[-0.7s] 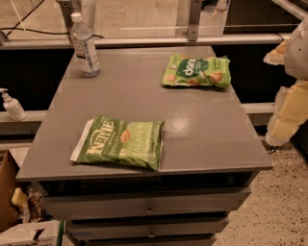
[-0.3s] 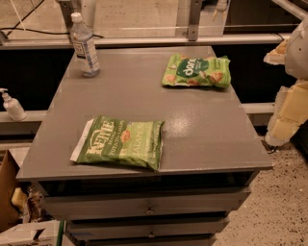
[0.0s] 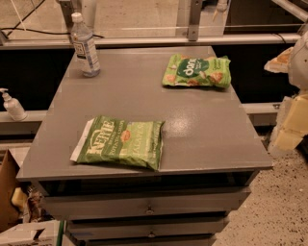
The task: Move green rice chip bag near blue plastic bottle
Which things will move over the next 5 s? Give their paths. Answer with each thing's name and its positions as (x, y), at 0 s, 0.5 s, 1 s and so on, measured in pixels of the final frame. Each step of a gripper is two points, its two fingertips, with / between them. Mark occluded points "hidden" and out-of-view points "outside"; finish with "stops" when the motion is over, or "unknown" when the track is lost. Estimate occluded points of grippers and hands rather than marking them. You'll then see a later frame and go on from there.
robot gripper: (275, 153)/(265, 67) (256, 152)/(254, 73) (236, 132)/(243, 66) (219, 111)/(236, 55) (215, 104)/(234, 50) (210, 96)/(232, 45) (206, 88)/(232, 43) (204, 83)/(233, 44) (205, 86)/(233, 51) (206, 82)/(222, 59) (208, 79)/(214, 66)

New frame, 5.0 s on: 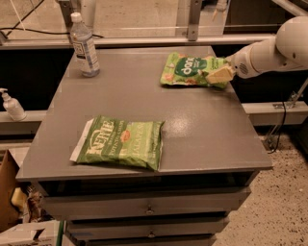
green rice chip bag: (194, 71) (184, 67) (175, 64) (164, 60) (154, 57) (143, 56) (134, 59) (127, 62) (122, 64) (121, 66) (122, 67)
robot gripper: (208, 79)/(214, 66) (199, 72)/(204, 61) (190, 64)/(194, 56) (180, 59)/(184, 52) (168, 55)/(172, 49) (157, 54)/(161, 48) (148, 57)/(152, 50) (140, 59)/(144, 52) (135, 61)/(140, 54) (133, 62)/(137, 55) (133, 65)/(139, 55)

